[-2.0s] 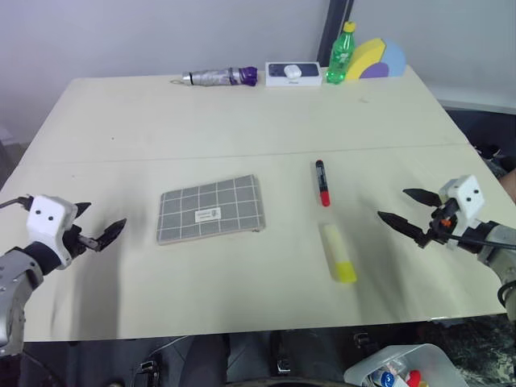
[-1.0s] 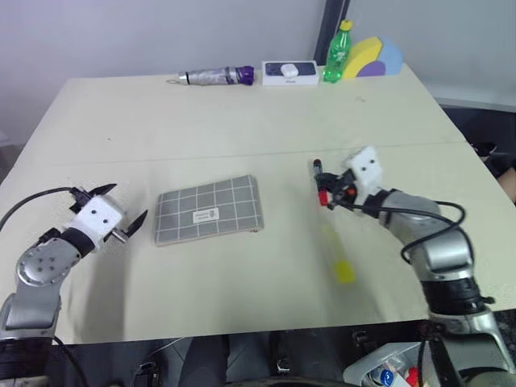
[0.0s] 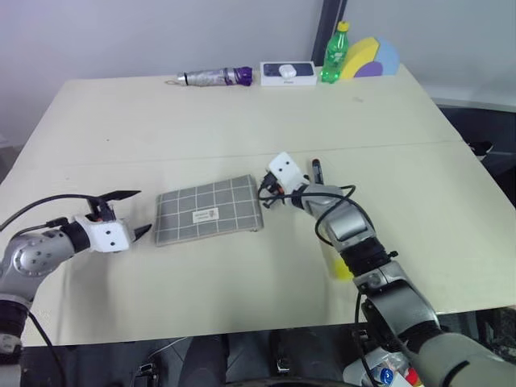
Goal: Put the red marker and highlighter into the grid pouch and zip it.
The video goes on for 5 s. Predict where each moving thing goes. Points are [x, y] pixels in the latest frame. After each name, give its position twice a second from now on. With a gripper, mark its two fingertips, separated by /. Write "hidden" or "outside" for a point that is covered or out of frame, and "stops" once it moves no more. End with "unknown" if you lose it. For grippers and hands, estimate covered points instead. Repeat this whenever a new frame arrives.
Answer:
gray grid zipper pouch: [210, 210] [207, 222] [208, 228] [198, 235] [196, 224] [196, 176] [220, 164] [237, 169] [234, 173] [233, 181] [243, 177]
left gripper: [141, 191]/[152, 224] [176, 196]/[166, 229] [181, 206]/[167, 239] [169, 215]/[159, 250] [173, 223]/[168, 234] [179, 190]/[175, 190] [205, 183]/[201, 181] [217, 188]/[213, 185] [221, 190]/[217, 188] [226, 192]/[222, 189] [226, 192]/[222, 190]
right gripper: [261, 185]/[264, 181] [246, 191]/[248, 188] [243, 191]/[245, 188] [243, 192]/[245, 189] [243, 193]/[245, 190] [288, 158]/[293, 153] [283, 163]/[309, 142] [274, 156]/[296, 141] [262, 162]/[266, 159] [247, 180]/[249, 178] [263, 176]/[270, 169]

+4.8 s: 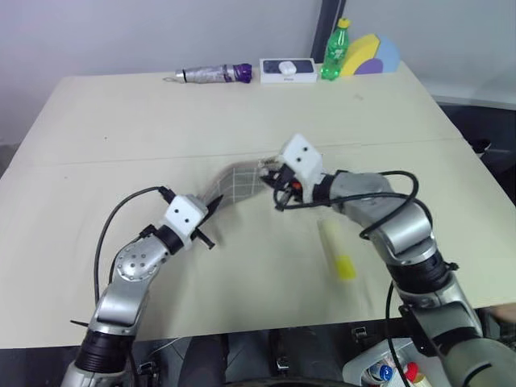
gray grid zipper pouch: [236, 181] [252, 171] [254, 171] [257, 174] [260, 176] [263, 174] [253, 168] [246, 164] [251, 164] [254, 164] [259, 173]
black marker with red cap: hidden [322, 183] [322, 183] [322, 183] [322, 183] [322, 183] [322, 183] [319, 181] [316, 165] [312, 161] [310, 174]
left gripper: [223, 194]/[219, 192] [230, 189]/[226, 186] [233, 191]/[229, 189] [235, 193]/[231, 190] [237, 193]/[233, 190] [239, 188]/[235, 185] [229, 185]/[225, 182] [224, 184]/[220, 181] [227, 185]/[223, 181] [228, 186]/[224, 182] [234, 190]/[231, 188]
right gripper: [260, 177]/[262, 175] [268, 175]/[283, 160] [272, 164]/[276, 160] [253, 181]/[256, 177] [236, 197]/[239, 193] [232, 204]/[235, 199] [277, 195]/[291, 183] [314, 187]/[328, 176] [321, 175]/[326, 169] [319, 172]/[324, 165] [318, 183]/[322, 175]

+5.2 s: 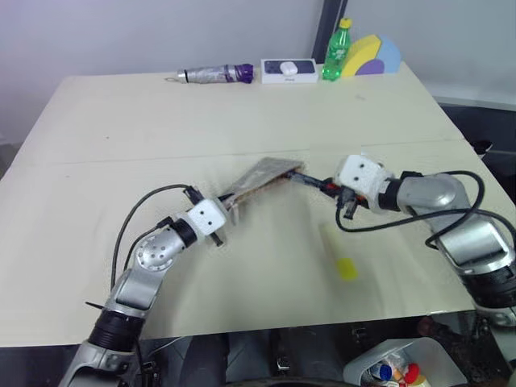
gray grid zipper pouch: [261, 179] [278, 202] [282, 173] [284, 172] [286, 171] [287, 174] [288, 181] [288, 188] [291, 196] [302, 189] [301, 177]
black marker with red cap: [310, 181] hidden [281, 173] [283, 173] [285, 172] [286, 172] hidden hidden [283, 206] [281, 194] [283, 183]
yellow highlighter: [339, 252] [339, 252] [339, 252] [352, 218] [364, 185] [355, 175] [334, 184] [313, 192] [300, 201] [310, 189] [310, 179]
left gripper: [237, 193]/[235, 191] [252, 210]/[250, 209] [250, 192]/[248, 189] [252, 190]/[249, 187] [253, 188]/[251, 185] [255, 189]/[252, 186] [257, 193]/[255, 191] [260, 197]/[257, 196] [269, 205]/[266, 204] [267, 198]/[264, 195] [270, 193]/[266, 190]
right gripper: [318, 188]/[322, 181] [285, 220]/[289, 202] [334, 206]/[354, 174] [349, 197]/[364, 172] [364, 188]/[375, 171] [358, 186]/[366, 173] [340, 193]/[345, 179] [323, 200]/[324, 186] [299, 212]/[303, 181] [320, 191]/[331, 150] [324, 181]/[329, 165]

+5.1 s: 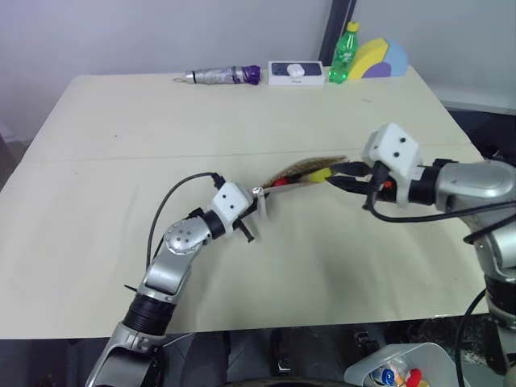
gray grid zipper pouch: [301, 175] [302, 172] [299, 169] [298, 135] [299, 141] [300, 146] [299, 155] [298, 165] [300, 167] stops
yellow highlighter: [310, 177] [306, 173] [298, 170] hidden hidden hidden hidden hidden hidden hidden hidden
left gripper: [270, 192]/[267, 189] [270, 192]/[267, 189] [271, 188]/[268, 185] [284, 160]/[280, 157] [285, 164]/[281, 161] [286, 168]/[282, 165] [286, 176]/[282, 174] [282, 185]/[278, 183] [280, 189]/[276, 187] stops
right gripper: [325, 179]/[329, 168] [315, 179]/[317, 175] [299, 178]/[302, 173] [289, 183]/[301, 162] [293, 172]/[301, 159] [297, 161]/[301, 155] [308, 156]/[311, 150] [297, 164]/[299, 158] [283, 177]/[287, 167] [273, 192]/[280, 175] [274, 189]/[280, 181]

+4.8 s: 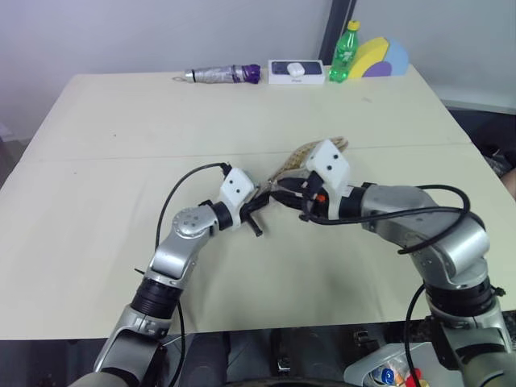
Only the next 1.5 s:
gray grid zipper pouch: [302, 168] [300, 168] [294, 181] [288, 198]
left gripper: [277, 192]/[273, 189] [277, 189]/[273, 187] [273, 202]/[270, 198] [255, 219]/[248, 207]
right gripper: [269, 193]/[277, 182] [282, 183]/[285, 180] [309, 173]/[311, 168] [343, 174]/[354, 156]

